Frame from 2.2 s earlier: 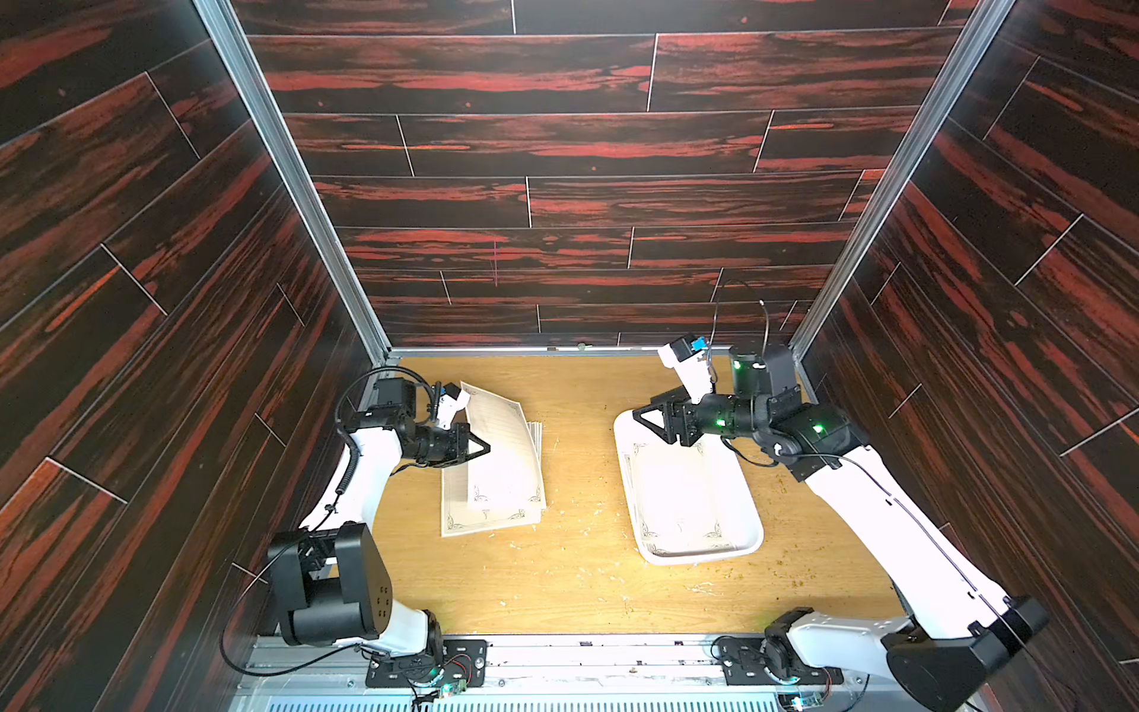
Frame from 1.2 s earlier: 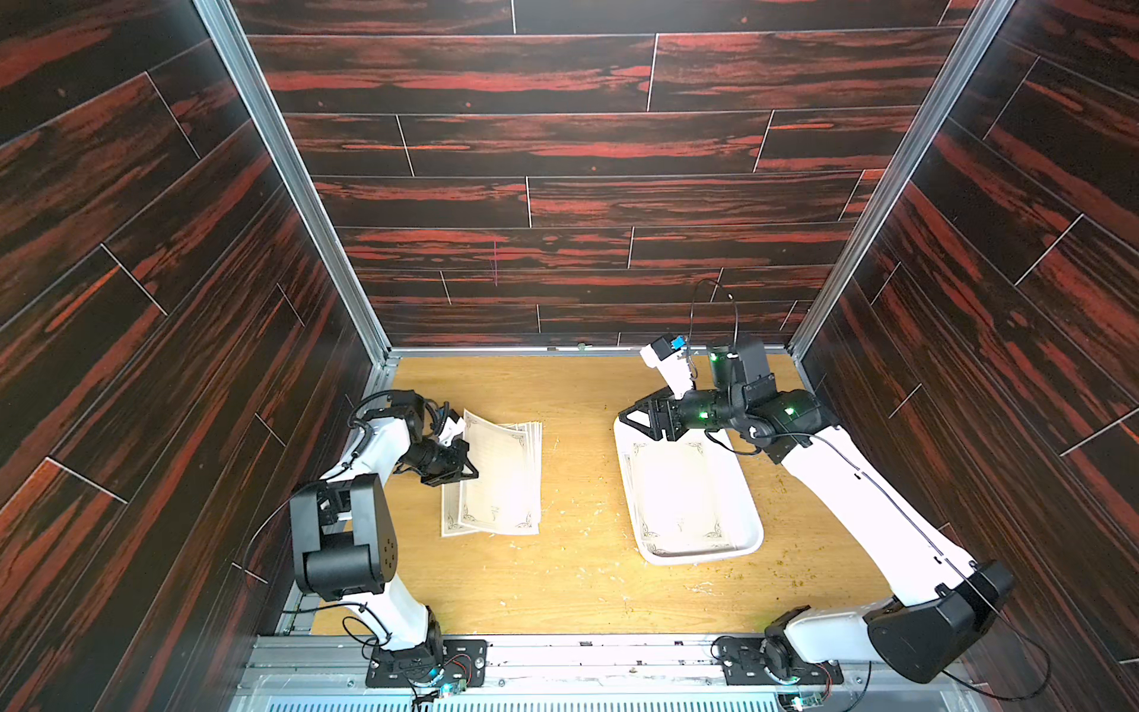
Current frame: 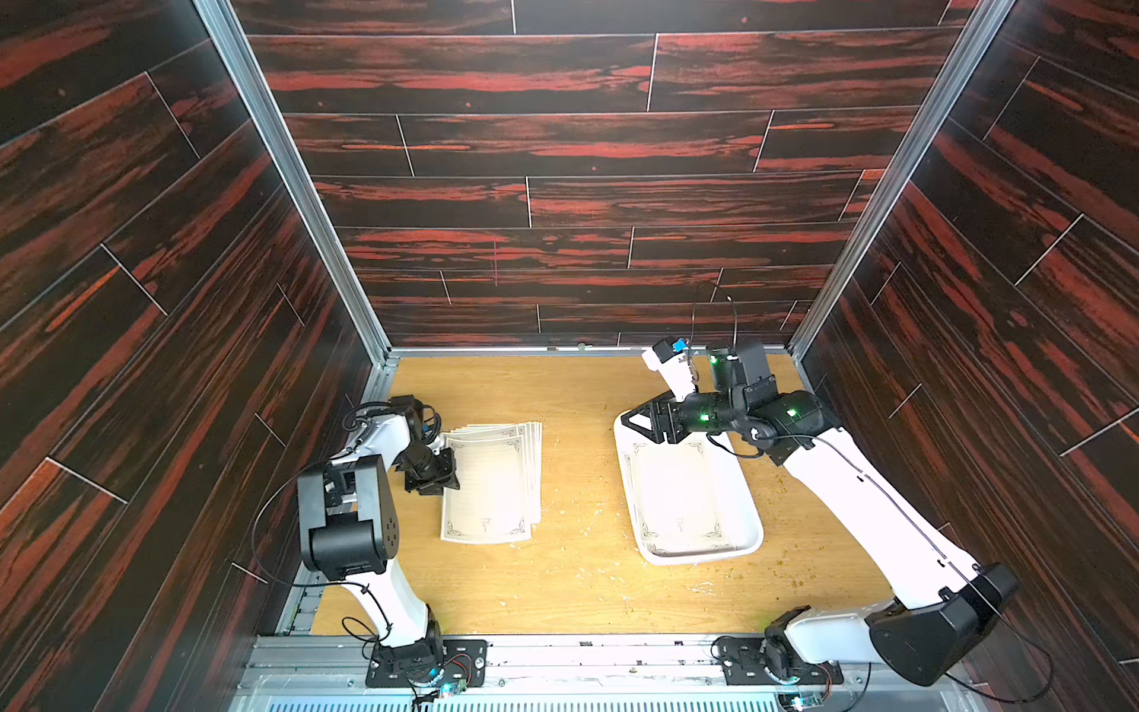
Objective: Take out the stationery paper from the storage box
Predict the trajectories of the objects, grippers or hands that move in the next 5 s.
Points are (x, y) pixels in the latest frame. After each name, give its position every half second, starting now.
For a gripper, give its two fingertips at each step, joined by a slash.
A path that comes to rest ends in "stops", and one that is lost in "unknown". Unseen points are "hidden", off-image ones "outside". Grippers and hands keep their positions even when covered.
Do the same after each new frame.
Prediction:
robot's left gripper: (447, 489)/(459, 485) (428, 482)/(442, 477) (409, 437)/(425, 434) (453, 414)/(489, 428) (549, 411)/(573, 449) (596, 414)/(625, 443) (590, 413)/(627, 423) (588, 446)/(622, 444) (598, 464)/(626, 460) stops
robot's right gripper: (623, 419)/(639, 410) (627, 418)/(645, 409) (660, 406)/(686, 398) (697, 410)/(734, 405) (718, 412)/(752, 417) (721, 421)/(754, 428) (719, 430)/(743, 435) (705, 461)/(730, 466) (699, 470)/(724, 476) (697, 478)/(724, 484) (696, 478)/(722, 485)

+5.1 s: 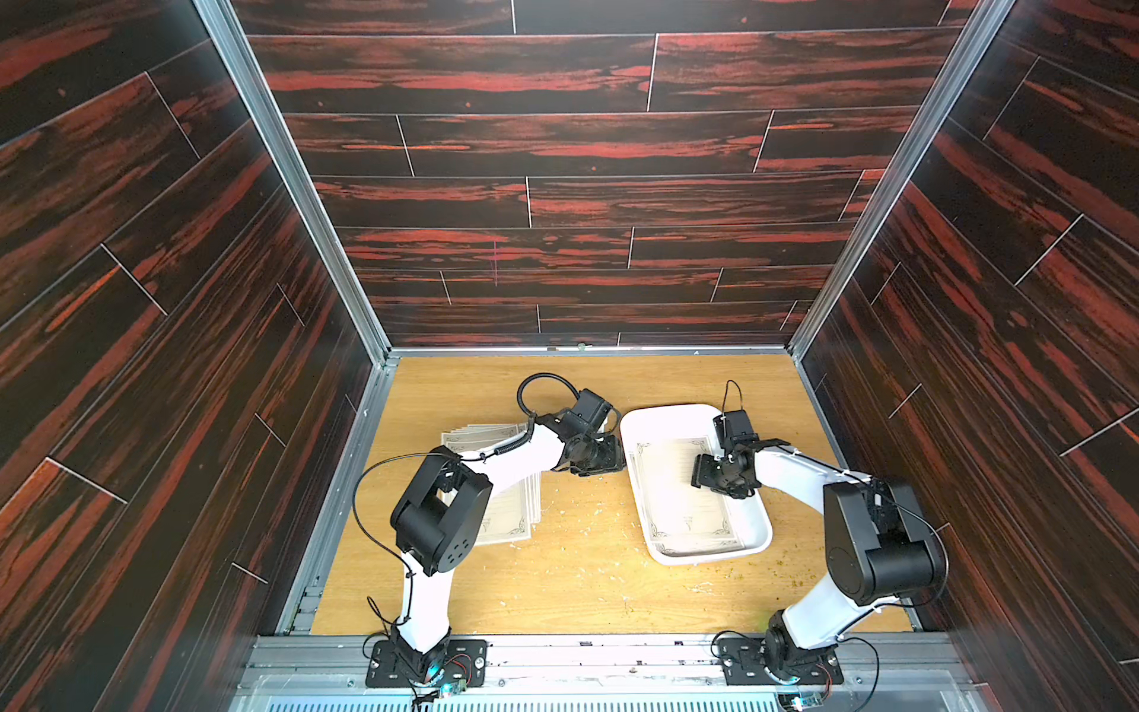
robot's right gripper: (694, 478)/(721, 485) (696, 471)/(726, 478) (697, 477)/(729, 482) (689, 476)/(719, 482) (685, 474)/(713, 480) (679, 471)/(705, 478) (676, 465)/(700, 472) (676, 468)/(703, 476) stops

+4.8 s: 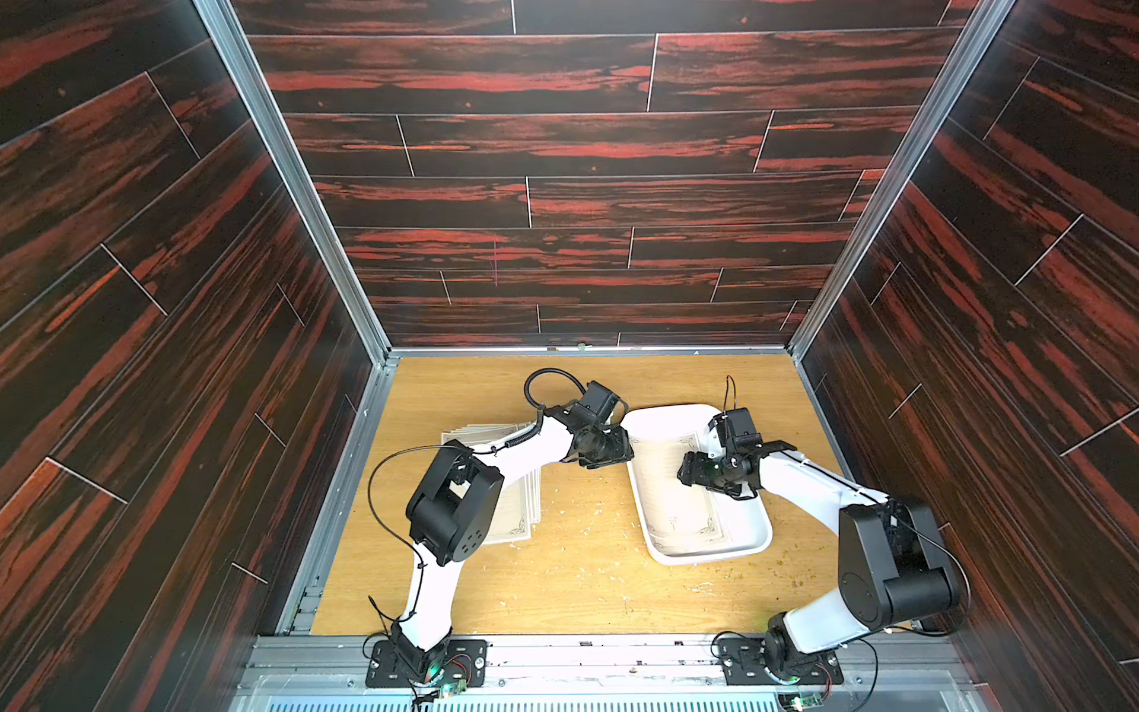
cream stationery sheet: (676, 491) (675, 493) (675, 495) (673, 495) (671, 495) (669, 495) (667, 494) (666, 493) (667, 489) (665, 447) (663, 405)
robot's left gripper: (612, 457)/(633, 452) (612, 459)/(632, 454) (612, 459)/(632, 454) (612, 460)/(633, 454) (612, 460)/(633, 455) (612, 460)/(633, 455) (612, 460)/(633, 455) (612, 460)/(633, 455) (612, 460)/(633, 455) (594, 395)/(618, 393) (605, 399)/(618, 409)
robot's right gripper: (679, 474)/(709, 480) (678, 484)/(710, 491) (678, 482)/(712, 489) (676, 480)/(710, 487) (676, 471)/(708, 477) (676, 481)/(695, 487) (677, 488)/(690, 495) (675, 484)/(680, 488) (679, 490)/(679, 491) (691, 430)/(691, 430) (704, 414)/(704, 414)

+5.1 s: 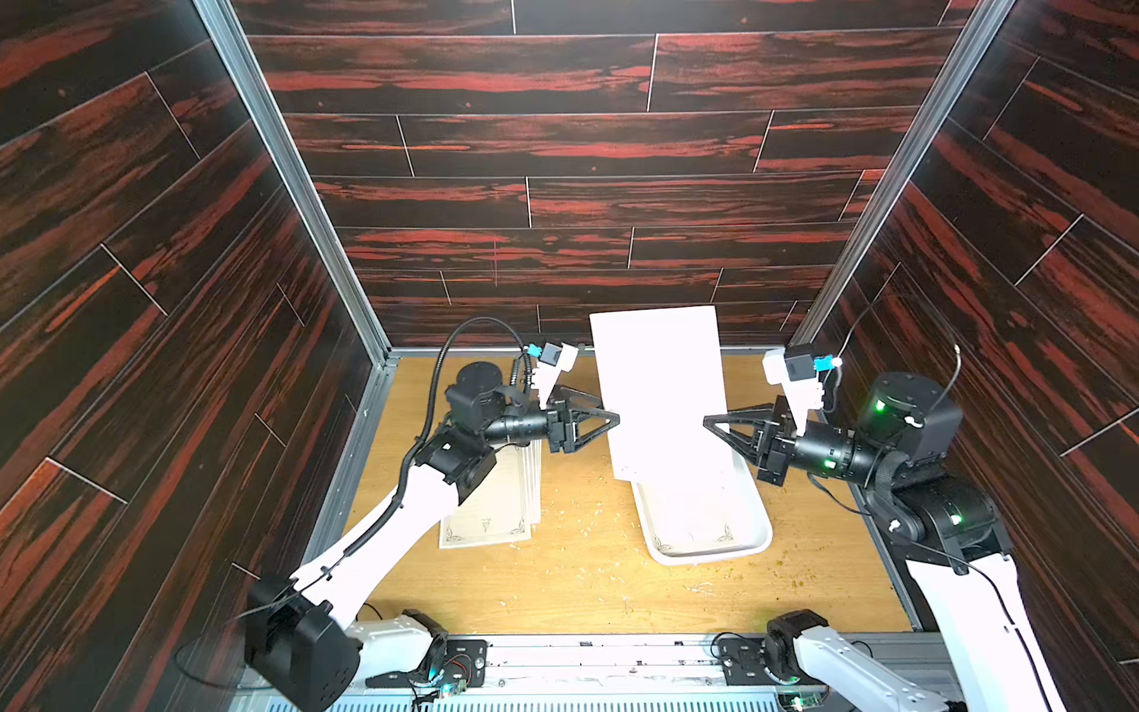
cream stationery sheet: (662, 393) (645, 398) (611, 404) (546, 417) (510, 444) (492, 473) (489, 483) (487, 492) stops
robot's left gripper: (607, 402)/(617, 415) (605, 416)/(605, 416) (583, 415)/(583, 415) (523, 423)/(523, 423) (492, 450)/(492, 450) (479, 470)/(479, 469) (468, 480)/(468, 480) (461, 490)/(461, 490) (458, 490)/(458, 489) (459, 488)/(459, 488) (450, 488)/(459, 485)
robot's right gripper: (705, 419)/(705, 419) (702, 420)/(702, 420) (689, 414)/(698, 401) (692, 397)/(707, 390) (679, 399)/(693, 394) (670, 403)/(684, 399) (666, 405)/(680, 403) (664, 406)/(678, 404) (663, 407)/(678, 406) (659, 409)/(673, 407) (645, 405)/(659, 404)

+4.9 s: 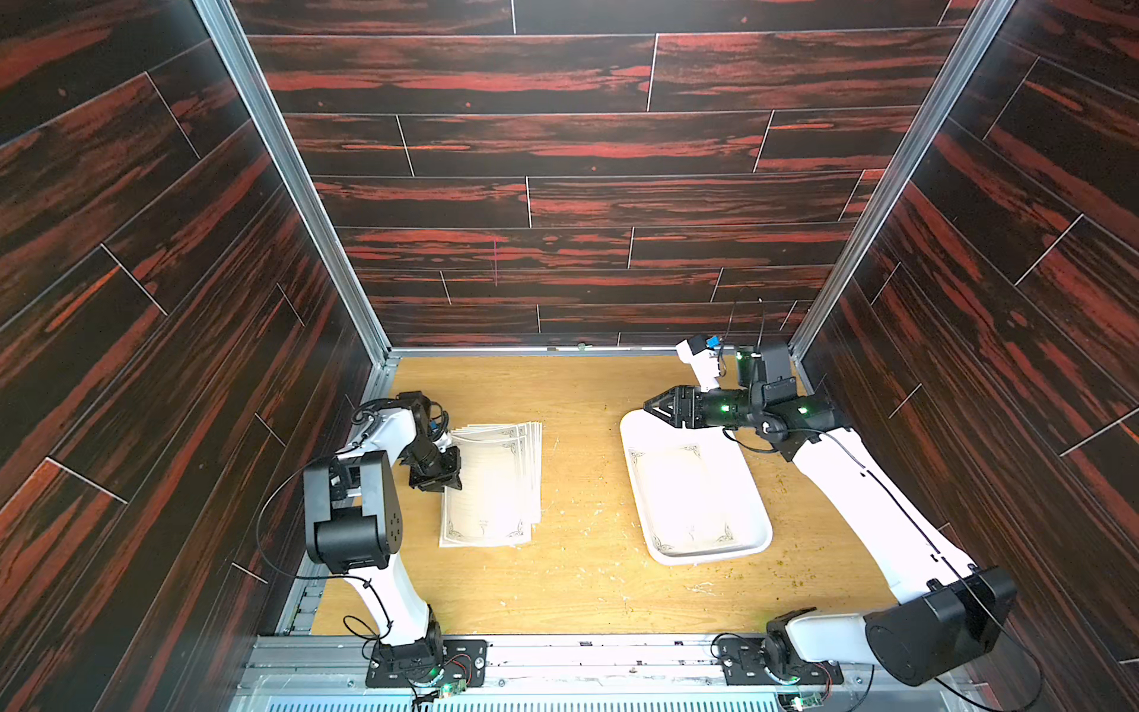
robot's left gripper: (454, 487)/(460, 485) (430, 482)/(454, 476) (391, 467)/(437, 458) (331, 445)/(388, 424) (396, 405)/(454, 410) (506, 395)/(548, 431) (560, 405)/(596, 435) (581, 420)/(617, 435) (581, 451)/(615, 450) (593, 460)/(624, 455) (603, 462)/(633, 456)
robot's right gripper: (646, 405)/(660, 404) (649, 404)/(665, 402) (656, 402)/(673, 400) (706, 384)/(742, 382) (736, 405)/(766, 415) (730, 404)/(758, 415) (730, 402)/(759, 414) (726, 429)/(756, 441) (717, 453)/(742, 465) (706, 469)/(735, 482) (700, 479)/(730, 489)

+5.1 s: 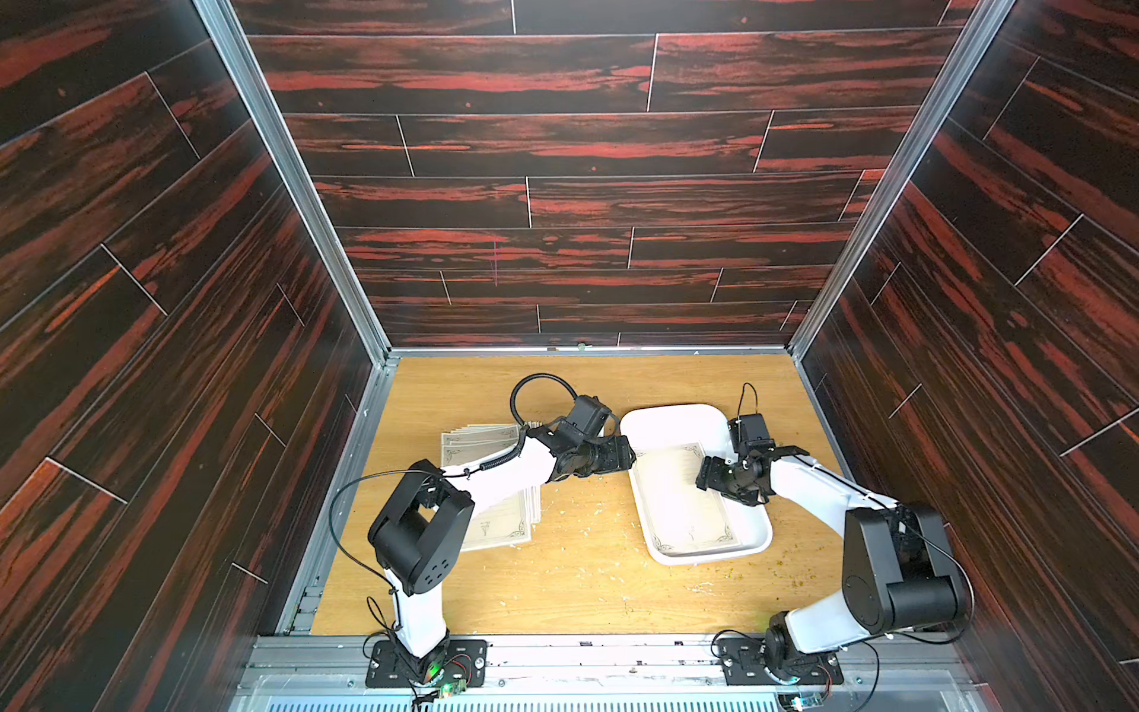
cream stationery sheet: (683, 497) (685, 498) (683, 498) (677, 498) (672, 498) (666, 498) (668, 498) (671, 492) (677, 457) (678, 413) (665, 410)
robot's left gripper: (604, 461)/(634, 455) (608, 463)/(636, 457) (611, 465)/(637, 459) (612, 463)/(638, 457) (613, 463)/(638, 457) (612, 466)/(637, 460) (612, 466)/(638, 460) (613, 465)/(639, 460) (608, 428)/(637, 430) (580, 403)/(605, 415) (598, 406)/(614, 438)
robot's right gripper: (699, 479)/(730, 490) (697, 482)/(727, 493) (695, 482)/(723, 492) (688, 481)/(705, 488) (676, 484)/(688, 490) (673, 490)/(686, 497) (675, 489)/(683, 493) (685, 496)/(685, 496) (702, 459)/(702, 459) (709, 413)/(709, 413) (715, 438)/(715, 438)

